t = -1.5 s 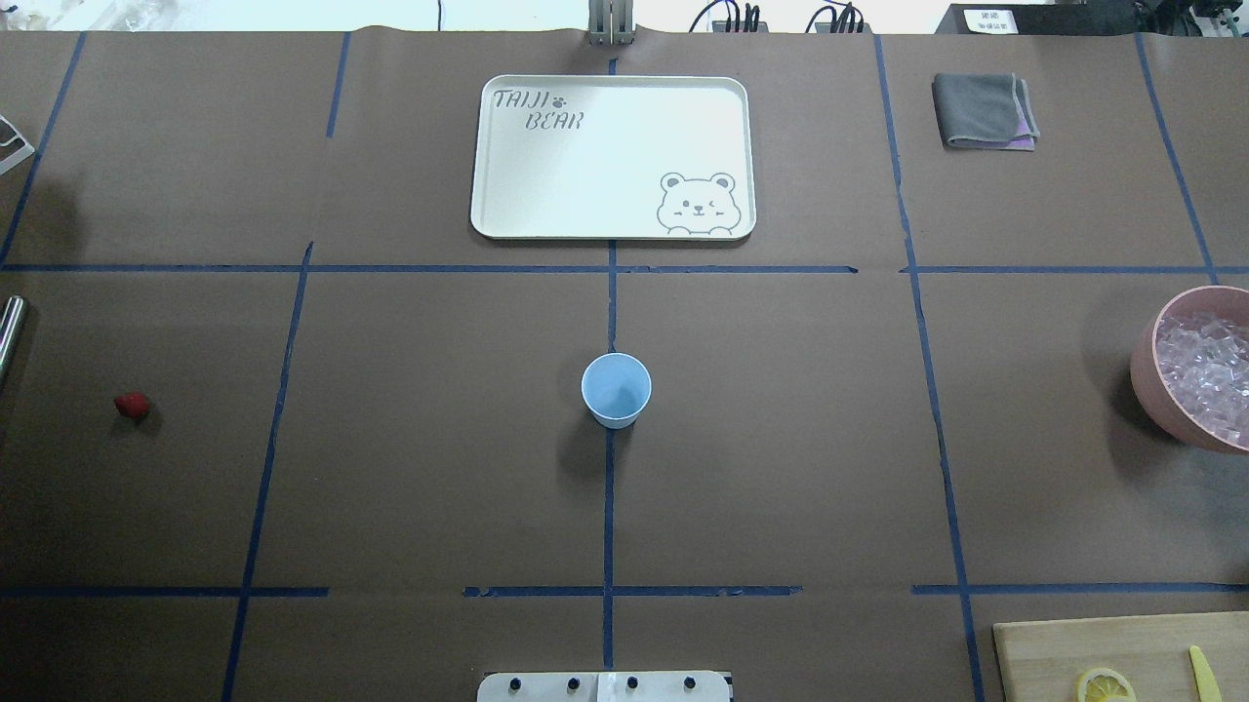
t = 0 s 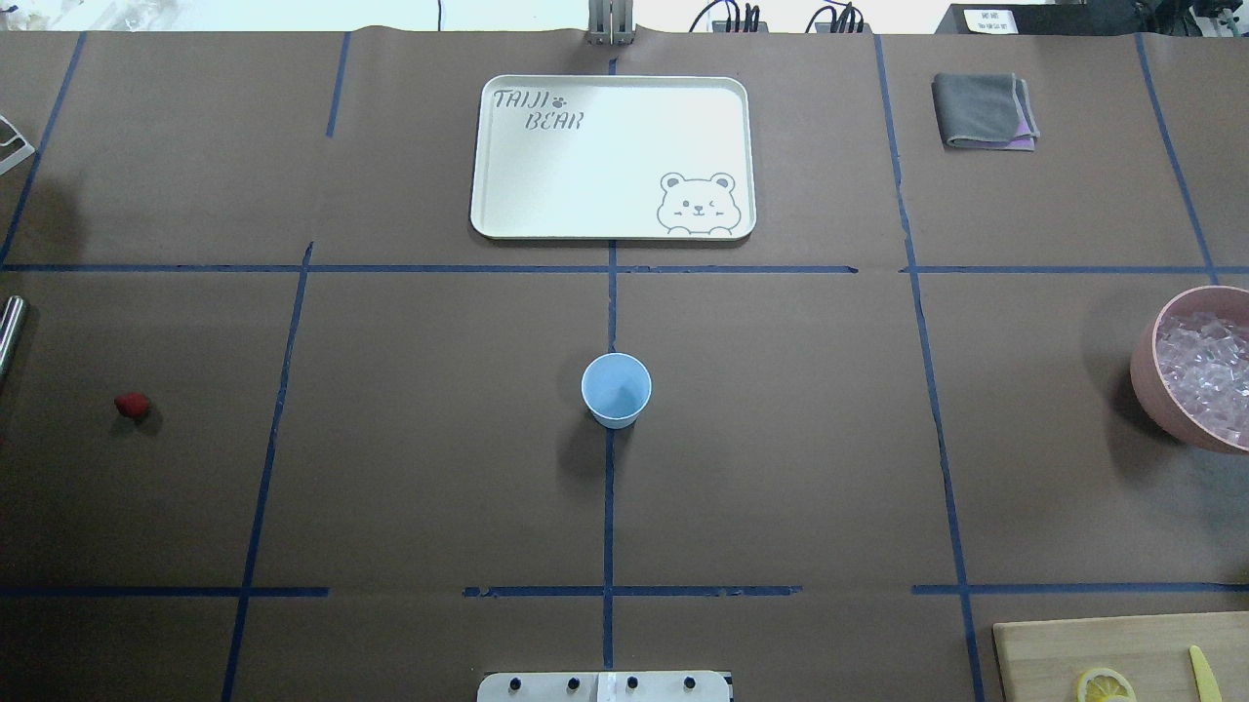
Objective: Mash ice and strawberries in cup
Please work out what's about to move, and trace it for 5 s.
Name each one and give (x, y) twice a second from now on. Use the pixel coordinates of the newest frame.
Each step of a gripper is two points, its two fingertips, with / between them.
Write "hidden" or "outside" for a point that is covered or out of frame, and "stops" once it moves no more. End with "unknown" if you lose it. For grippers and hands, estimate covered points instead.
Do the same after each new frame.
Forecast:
robot's right gripper: outside outside outside (1237, 307)/outside (1217, 324)/outside (1211, 339)/outside (1203, 352)/outside (1203, 356)/outside (1200, 354)/(1246, 339) (1196, 352)/(1240, 337) (1195, 353)/(1234, 340)

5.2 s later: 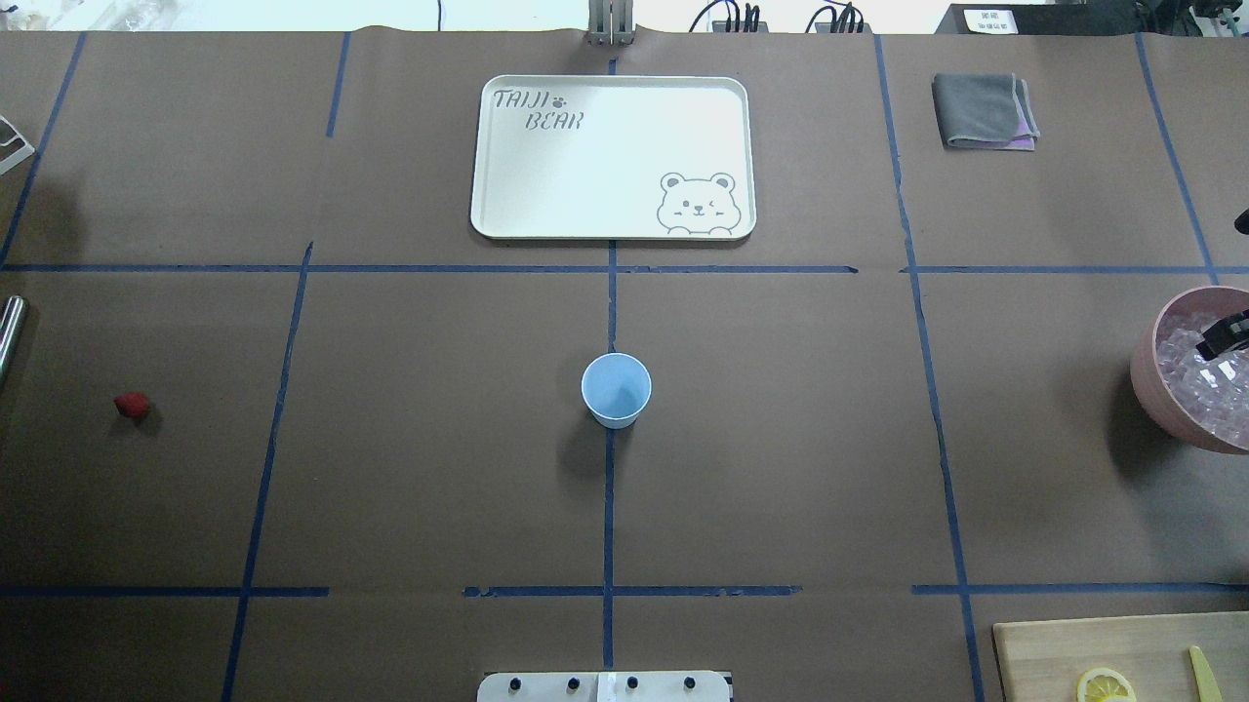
clear ice cube: (1202, 357) (1214, 337) (1197, 296) (1082, 239) (828, 289) (673, 344) (621, 369) (615, 381) (617, 396) stops
robot's right gripper: (1196, 352)/(1231, 340) (1202, 347)/(1220, 341) (1215, 291)/(1235, 284) (1079, 220)/(1099, 216) (815, 286)/(837, 285) (652, 343)/(675, 342) (603, 365)/(625, 363) (599, 373)/(621, 371) (589, 373)/(632, 368) (597, 333)/(678, 327) (801, 285)/(886, 268)

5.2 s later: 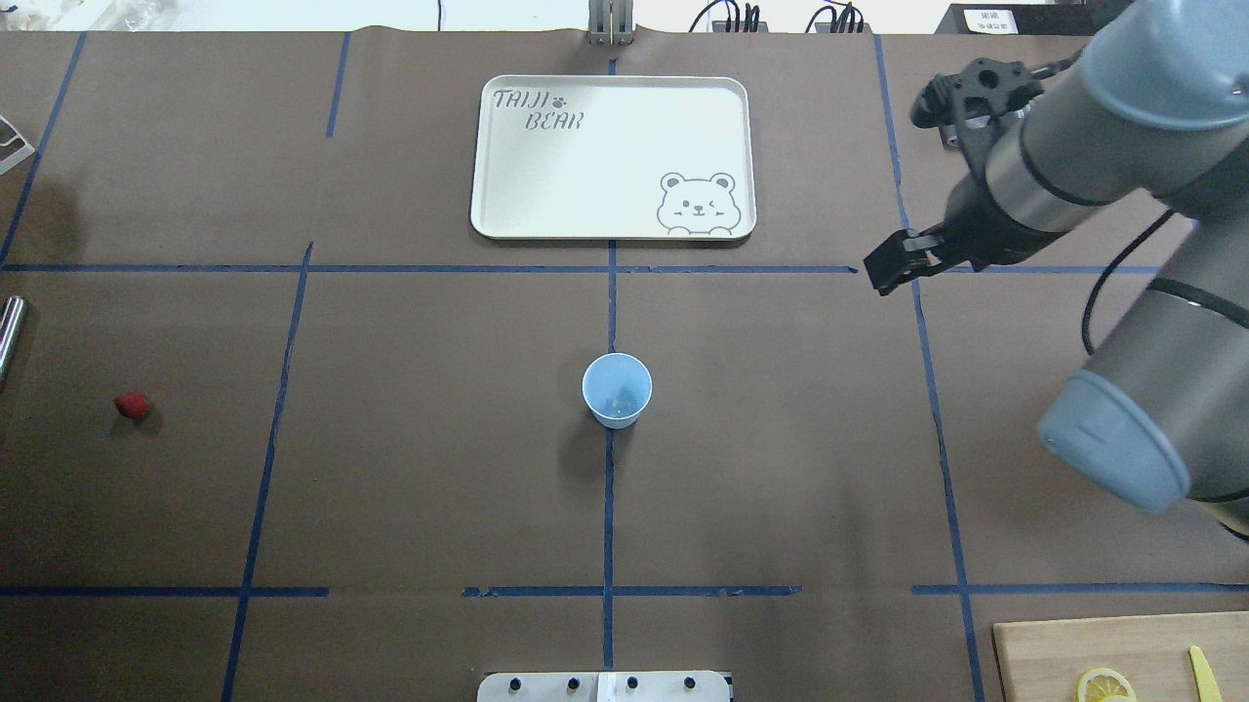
robot's right gripper: (877, 285)/(963, 263) (1136, 303)/(1215, 266) outside outside outside (1247, 389)/outside (1235, 401)/outside stops

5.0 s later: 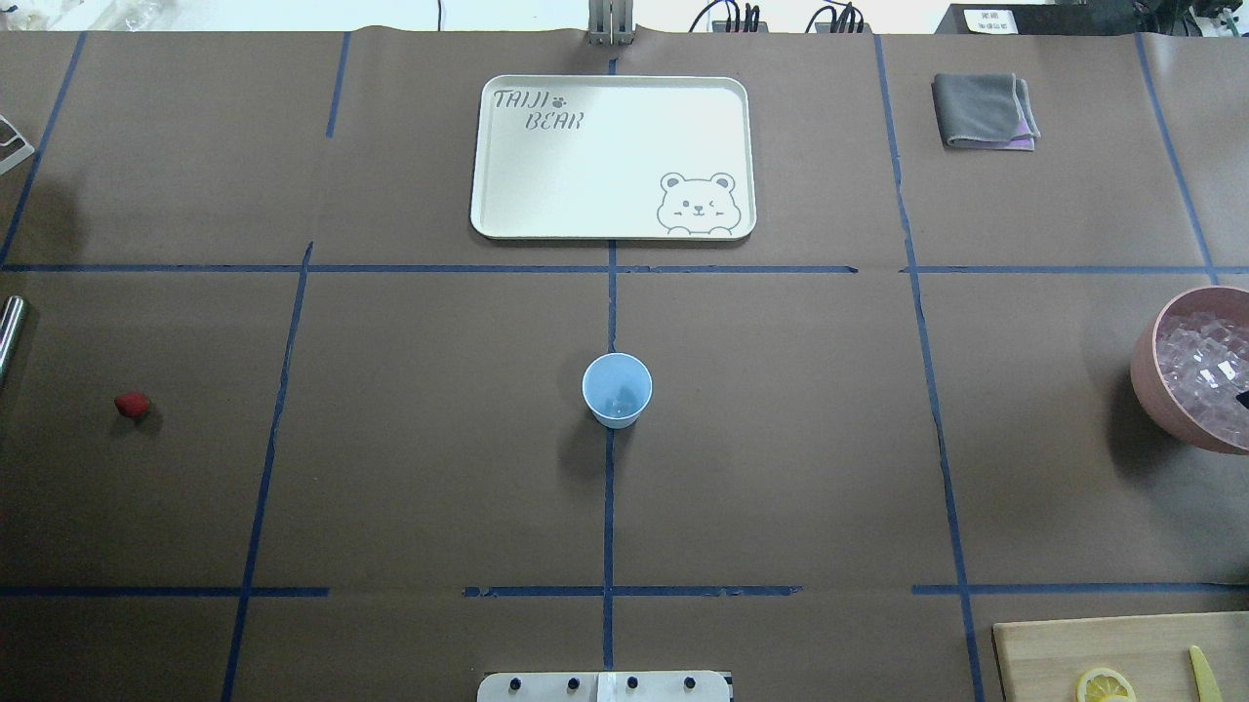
clear ice cube: (1237, 400) (1238, 399) (1241, 397) (1243, 392) hidden hidden (1080, 217) (787, 298) (652, 372) (631, 383) (626, 387)
robot's right gripper: (1238, 401)/outside (1240, 399)/outside (1242, 398)/outside (1247, 392)/outside outside outside (1075, 228)/(1093, 224) (769, 308)/(789, 307) (633, 375)/(652, 374) (618, 387)/(637, 385) (613, 385)/(633, 383)

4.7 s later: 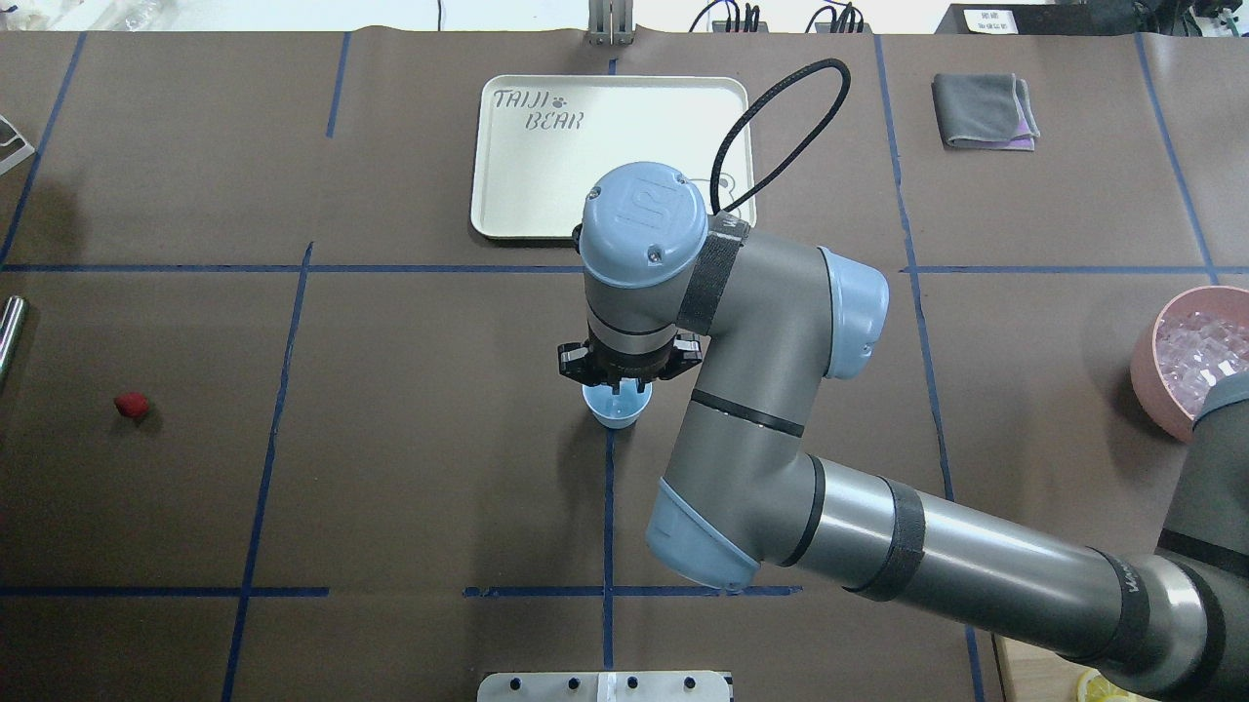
robot's right gripper: (616, 386)/(634, 384) (608, 384)/(634, 382) (586, 371)/(658, 366) (709, 304)/(795, 301) (958, 258)/(1043, 240) (1174, 284)/outside (1202, 327)/outside (1205, 349)/outside (1205, 365)/(1247, 346) (1199, 377)/(1235, 360) (1202, 383)/(1237, 367)

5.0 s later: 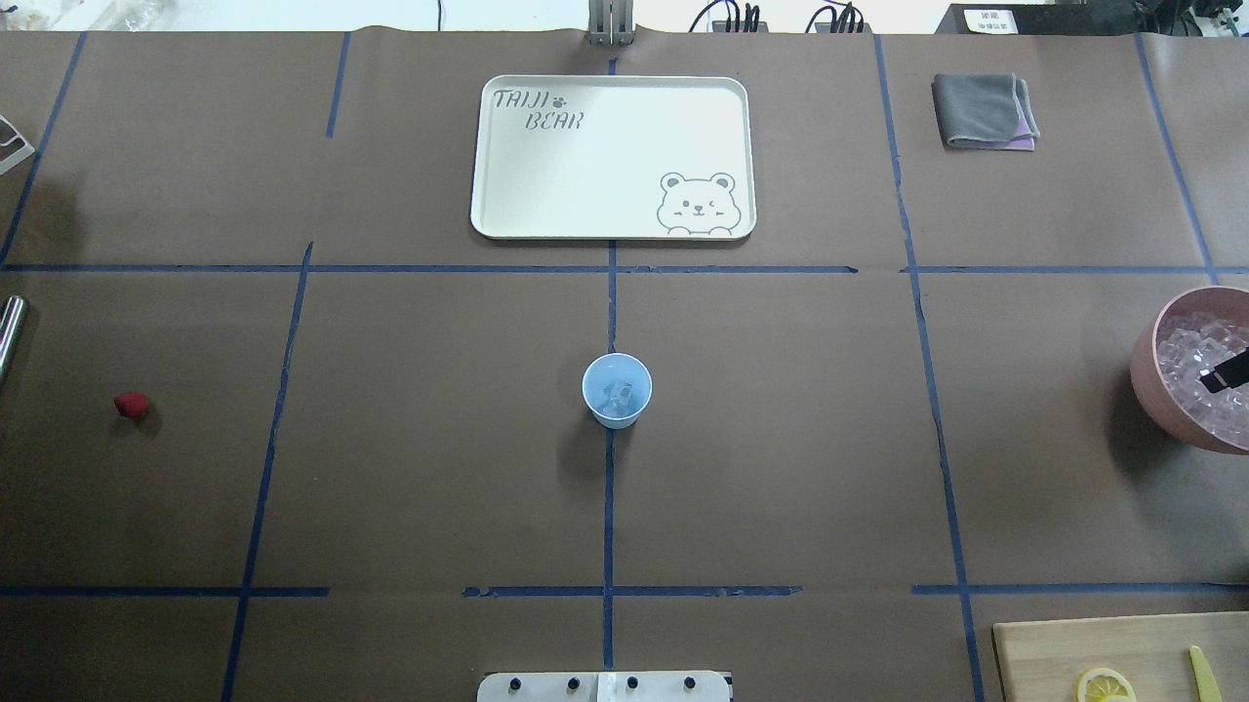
clear ice cube: (1206, 388) (1206, 388) (1206, 388) (1206, 388) (1210, 373) (1182, 340) (1057, 260) (775, 314) (662, 364) (626, 382) (621, 384)
robot's right gripper: (1201, 384)/(1237, 367) (1197, 389)/(1231, 373) (1198, 390)/(1231, 375) (1203, 389)/(1224, 379) (1204, 381)/(1218, 374) (1214, 346)/(1229, 339) (1067, 262)/(1086, 258) (763, 318)/(784, 318) (646, 372)/(666, 372) (615, 382)/(635, 381) (608, 383)/(629, 382)

